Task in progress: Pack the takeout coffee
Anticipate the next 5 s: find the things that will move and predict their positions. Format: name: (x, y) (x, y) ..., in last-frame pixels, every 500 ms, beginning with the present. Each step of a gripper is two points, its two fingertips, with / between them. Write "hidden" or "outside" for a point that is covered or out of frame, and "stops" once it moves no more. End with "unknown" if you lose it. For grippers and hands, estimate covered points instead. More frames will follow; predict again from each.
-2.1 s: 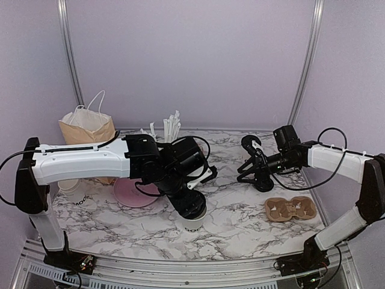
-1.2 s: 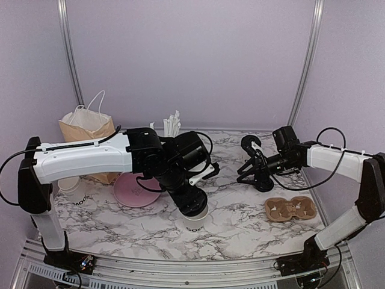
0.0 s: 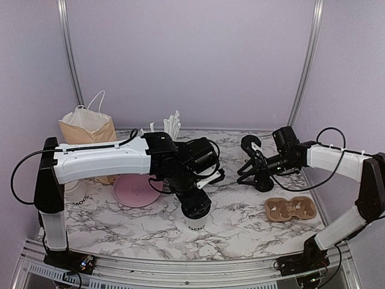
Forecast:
black cup lid: (196, 207) (197, 207) (197, 207) (196, 206) (196, 206) (195, 206) (194, 205) (193, 204) (190, 204) stops
white paper coffee cup: (196, 216) (196, 216) (196, 215) (195, 215) (195, 214) (194, 214) (193, 213) (192, 212) (190, 213) stops
robot's left gripper: (190, 195)/(203, 212) (184, 180)/(202, 202) (166, 194)/(184, 199) (177, 197)/(194, 197) (181, 201)/(193, 201) (184, 203)/(193, 202) (184, 202)/(192, 202) (181, 200)/(191, 199) (168, 192)/(185, 193) (172, 189)/(186, 189) (176, 197)/(186, 198)
robot's right gripper: (238, 182)/(238, 174) (239, 180)/(240, 172) (223, 201)/(222, 198) (216, 208)/(215, 207) (213, 206)/(212, 207) (210, 210)/(209, 211) (208, 209)/(208, 212) (205, 205)/(206, 206) (209, 200)/(209, 198) (206, 218)/(206, 215) (206, 204)/(208, 202)

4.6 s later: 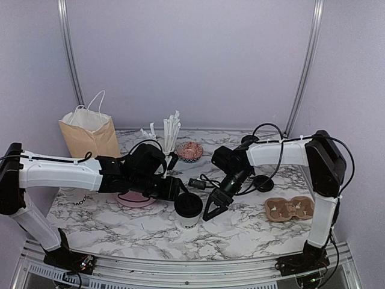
robot's left gripper: (175, 193)/(187, 194) (175, 198)/(184, 199) (173, 199)/(181, 198) (174, 198)/(181, 197) (176, 196)/(182, 195) (162, 186)/(172, 185) (167, 192)/(174, 191) (169, 196)/(174, 195) (169, 199)/(174, 197) (173, 199)/(177, 198) (171, 197)/(177, 196)
robot's right gripper: (205, 219)/(206, 216) (207, 199)/(210, 198) (202, 211)/(203, 208) (198, 212)/(200, 211) (206, 209)/(210, 209) (208, 196)/(210, 194) (203, 204)/(204, 202) (200, 203)/(202, 202) (200, 204)/(201, 203) (200, 205)/(202, 205) (202, 203)/(204, 201)

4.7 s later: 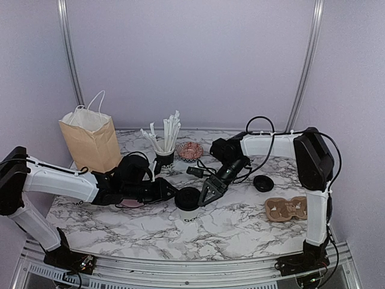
black cup lid: (188, 199) (190, 199) (193, 199) (191, 198) (188, 198) (206, 178) (225, 157) (228, 152) stops
white paper coffee cup: (188, 207) (190, 207) (193, 207) (191, 207) (188, 207) (206, 187) (224, 167) (227, 162) stops
robot's left gripper: (174, 197)/(178, 196) (170, 193)/(179, 193) (153, 155)/(170, 158) (129, 156)/(147, 158) (130, 158)/(147, 160) (131, 160)/(149, 162) (132, 160)/(149, 162) (88, 104)/(109, 101) (64, 113)/(80, 108) (72, 123)/(86, 116) (73, 127)/(82, 122)
robot's right gripper: (200, 205)/(203, 205) (205, 196)/(207, 192) (216, 173)/(219, 152) (198, 208)/(193, 183) (193, 206)/(189, 187) (198, 198)/(196, 183) (230, 153)/(236, 144) (225, 157)/(235, 147) (235, 148)/(245, 134) (235, 158)/(244, 145) (236, 163)/(245, 148)

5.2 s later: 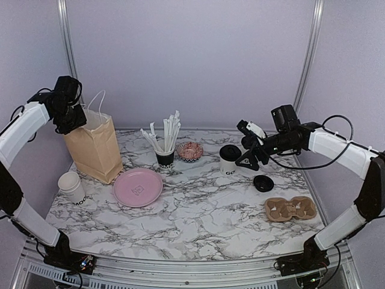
brown paper bag: (93, 145) (92, 146) (93, 146) (91, 146) (87, 128) (122, 103) (172, 146) (197, 191) (199, 200) stops
robot's left gripper: (71, 128)/(81, 123) (67, 128)/(81, 119) (67, 131)/(81, 122) (67, 126)/(70, 124) (72, 96)/(72, 96) (108, 62)/(108, 62) (169, 114)/(169, 114) (199, 157)/(199, 157) (204, 167)/(204, 167) stops
robot's right gripper: (236, 163)/(244, 148) (236, 164)/(244, 148) (236, 165)/(243, 149) (235, 167)/(242, 152) (235, 168)/(242, 153) (253, 156)/(262, 140) (286, 181)/(289, 170) (293, 204)/(295, 196) (285, 205)/(286, 192) (281, 196)/(284, 187) (289, 185)/(294, 177)

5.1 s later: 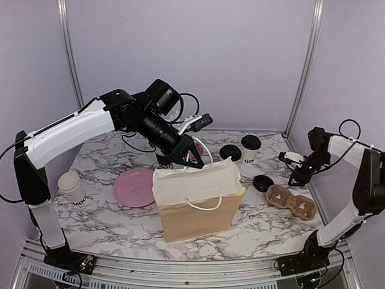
cardboard cup carrier: (291, 202) (291, 202) (291, 202) (292, 202) (292, 201) (286, 172) (254, 128) (216, 128) (192, 154) (191, 168) (196, 180)
robot's left gripper: (202, 167)/(202, 167) (200, 166)/(200, 166) (200, 166)/(200, 167) (199, 167)/(200, 167) (199, 167)/(199, 167) (194, 163)/(198, 165) (190, 159)/(194, 160) (192, 160)/(193, 160) (194, 162)/(194, 162) (196, 165)/(196, 165) (198, 164)/(198, 164)
robot's right gripper: (290, 184)/(295, 176) (294, 198)/(298, 191) (292, 203)/(294, 197) (291, 206)/(293, 201) (292, 203)/(293, 200) (287, 177)/(288, 173) (261, 133)/(260, 129) (229, 137)/(225, 131) (202, 159)/(199, 155) (198, 173)/(195, 169) (198, 184)/(196, 179)

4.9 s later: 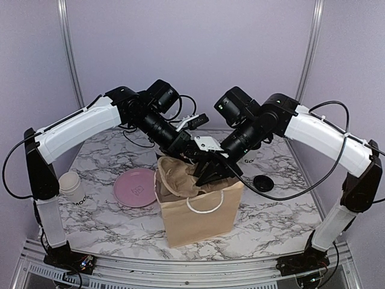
brown paper bag: (199, 204) (202, 201) (202, 200) (204, 198) (212, 200) (221, 203) (224, 204) (225, 204) (226, 202) stops
cardboard cup carrier: (196, 180) (202, 180) (204, 182) (201, 183) hidden hidden hidden hidden hidden hidden hidden
robot's left gripper: (198, 164)/(198, 164) (197, 161)/(199, 161) (193, 158)/(200, 160) (175, 129)/(188, 133) (144, 117)/(160, 121) (143, 119)/(159, 122) (143, 125)/(159, 128) (141, 124)/(157, 127) (143, 126)/(159, 128) (171, 132)/(184, 142) (212, 148)/(221, 162)
robot's right gripper: (198, 184)/(195, 179) (207, 186)/(205, 182) (208, 188)/(207, 184) (207, 191)/(206, 187) (216, 201)/(215, 198) (224, 214)/(223, 210) (222, 218)/(221, 213) (223, 217)/(222, 212) (224, 216)/(221, 201) (228, 192)/(222, 174) (252, 174)/(243, 153)

